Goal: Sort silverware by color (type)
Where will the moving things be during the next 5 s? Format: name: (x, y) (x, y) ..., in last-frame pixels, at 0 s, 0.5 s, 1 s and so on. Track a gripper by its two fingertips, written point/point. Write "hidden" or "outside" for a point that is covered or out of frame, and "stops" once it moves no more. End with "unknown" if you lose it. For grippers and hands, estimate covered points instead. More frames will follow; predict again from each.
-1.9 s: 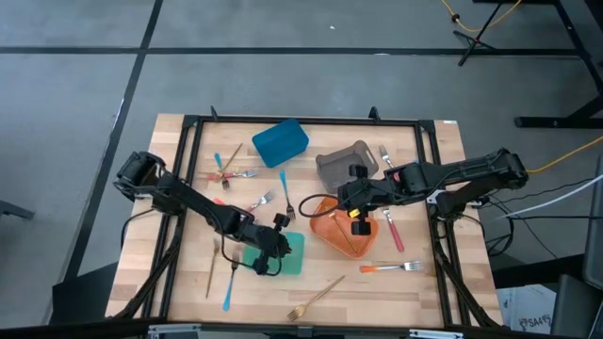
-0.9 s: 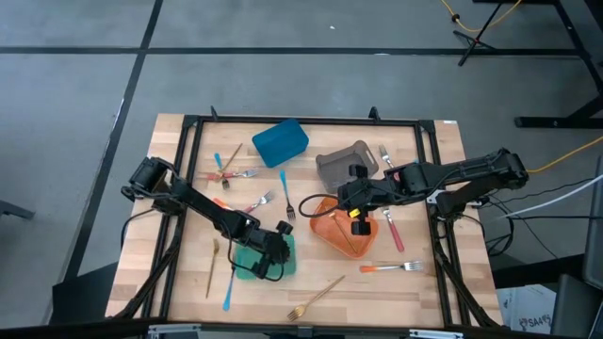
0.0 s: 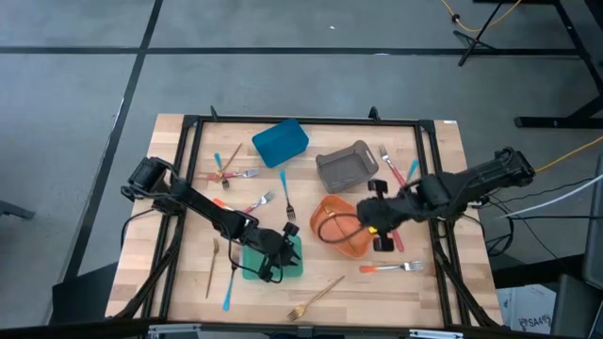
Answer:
orange-handled fork: (392, 267) (392, 267) (392, 267) (392, 267) (392, 267) (392, 267) (391, 267) (390, 266) (381, 267) (371, 268) (361, 254)
robot's left gripper: (301, 261)/(299, 265) (301, 256)/(298, 261) (301, 255)/(299, 259) (301, 255)/(299, 259) (301, 255)/(299, 259) (301, 255)/(298, 259) (301, 255)/(298, 259) (301, 254)/(299, 258) (302, 253)/(300, 258) (303, 254)/(301, 258) (308, 232)/(307, 237)
robot's right gripper: (360, 224)/(360, 217) (376, 248)/(376, 241) (393, 268)/(394, 261) (393, 267)/(393, 260) (395, 267)/(395, 261) (393, 268)/(393, 262) (394, 269)/(395, 263) (395, 267)/(395, 266) (387, 277)/(387, 277) (375, 276)/(375, 276) (360, 239)/(360, 239)

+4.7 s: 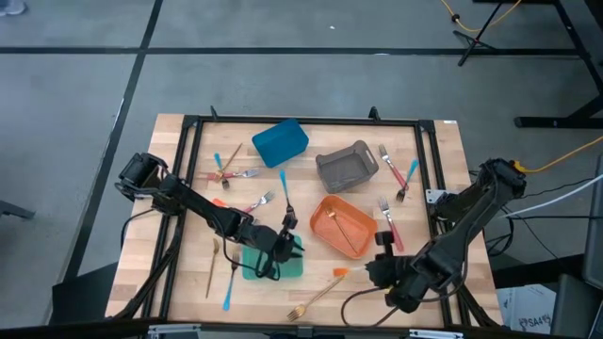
orange-handled fork: (367, 268) (357, 244) (347, 220) (337, 196) (330, 196) (324, 196) (317, 195) (312, 194) (301, 194) (288, 200) (278, 225)
robot's left gripper: (306, 250)/(304, 255) (310, 212)/(310, 218) (312, 201)/(313, 207) (313, 192)/(314, 198) (312, 189)/(314, 195) (312, 189)/(314, 195) (312, 189)/(314, 194) (313, 191)/(313, 192) (313, 192)/(313, 192) (313, 200)/(314, 201) (307, 230)/(307, 231)
robot's right gripper: (366, 266)/(366, 266) (360, 216)/(360, 216) (347, 189)/(347, 189) (329, 189)/(329, 189) (316, 194)/(316, 194) (314, 191)/(314, 191) (311, 190)/(311, 190) (310, 191)/(310, 191) (308, 195)/(311, 190) (327, 204)/(331, 196) (347, 207)/(350, 199)

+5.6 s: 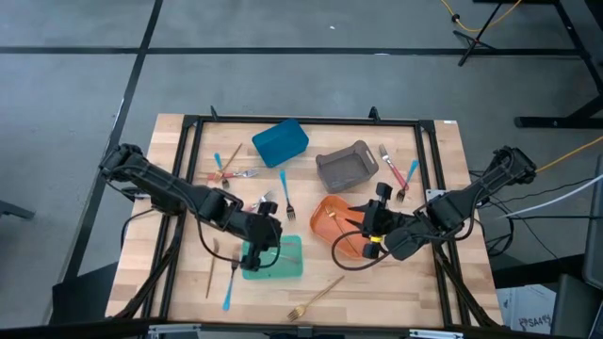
orange-handled fork: (265, 244) (266, 249) (268, 255) (269, 257) stops
robot's left gripper: (280, 246)/(280, 246) (277, 253)/(276, 253) (276, 256)/(276, 256) (278, 259)/(278, 259) (279, 258)/(278, 260) (280, 257)/(278, 261) (284, 260)/(281, 265) (280, 275)/(278, 280) (274, 285)/(272, 290) stops
robot's right gripper: (346, 218)/(348, 209) (346, 218)/(348, 209) (346, 218)/(348, 210) (346, 218)/(348, 210) (346, 218)/(348, 210) (346, 218)/(348, 210) (341, 246)/(341, 236) (324, 288)/(322, 279) (316, 308)/(313, 300) (317, 305)/(315, 296) (319, 301)/(316, 293)

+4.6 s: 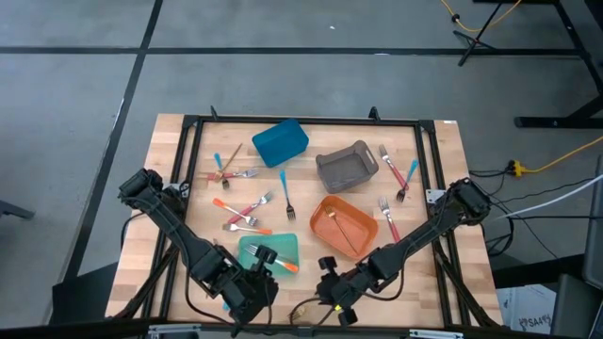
gold fork: (315, 299) (315, 299) (315, 299) (315, 299) (315, 297) (313, 298) (327, 272) (335, 235) (335, 220) stops
robot's right gripper: (318, 303)/(316, 295) (318, 300)/(316, 292) (320, 299)/(317, 291) (319, 296)/(319, 294) (319, 296)/(319, 295) (316, 298)/(316, 298) (329, 280)/(329, 280) (342, 230)/(342, 230) (339, 221)/(339, 221) stops

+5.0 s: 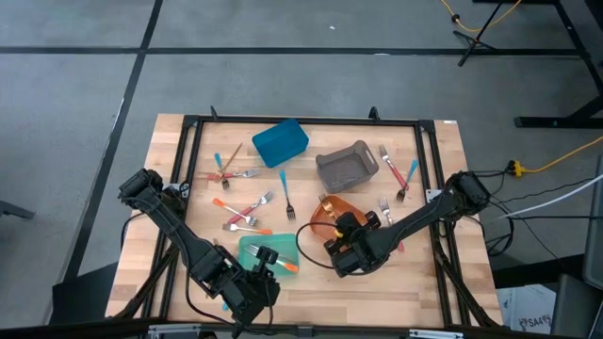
robot's left gripper: (278, 286)/(276, 291) (278, 286)/(276, 291) (278, 286)/(276, 291) (278, 286)/(276, 291) (267, 284)/(266, 290) (245, 281)/(244, 287) (219, 258)/(219, 263) (210, 252)/(211, 257) (206, 253)/(209, 257) (209, 256)/(213, 259) (213, 259)/(217, 262)
robot's right gripper: (341, 224)/(341, 224) (342, 228)/(342, 227) (342, 229)/(343, 228) (341, 233)/(347, 229) (344, 232)/(351, 227) (346, 231)/(352, 227) (342, 232)/(348, 226) (329, 234)/(334, 227) (313, 246)/(316, 238) stops

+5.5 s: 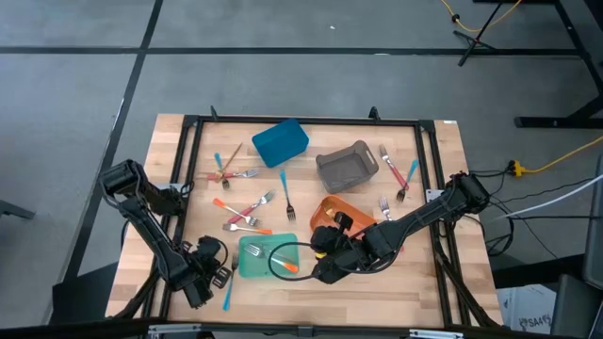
gold fork: hidden hidden hidden hidden (221, 262) (237, 253) (252, 248) (266, 250) (273, 252) stops
robot's left gripper: (213, 260)/(216, 262) (211, 256)/(215, 258) (212, 257)/(216, 259) (213, 258)/(214, 258) (224, 253)/(225, 253) (242, 236)/(242, 236) (256, 230)/(256, 230) (275, 238)/(275, 239) (280, 239)/(280, 239) stops
robot's right gripper: (312, 246)/(316, 238) (312, 246)/(316, 238) (312, 246)/(316, 238) (313, 249)/(316, 241) (313, 249)/(316, 241) (303, 252)/(307, 244) (278, 251)/(281, 242) (269, 248)/(272, 239) (270, 248)/(272, 240) (271, 245)/(271, 244) (276, 242)/(276, 242)

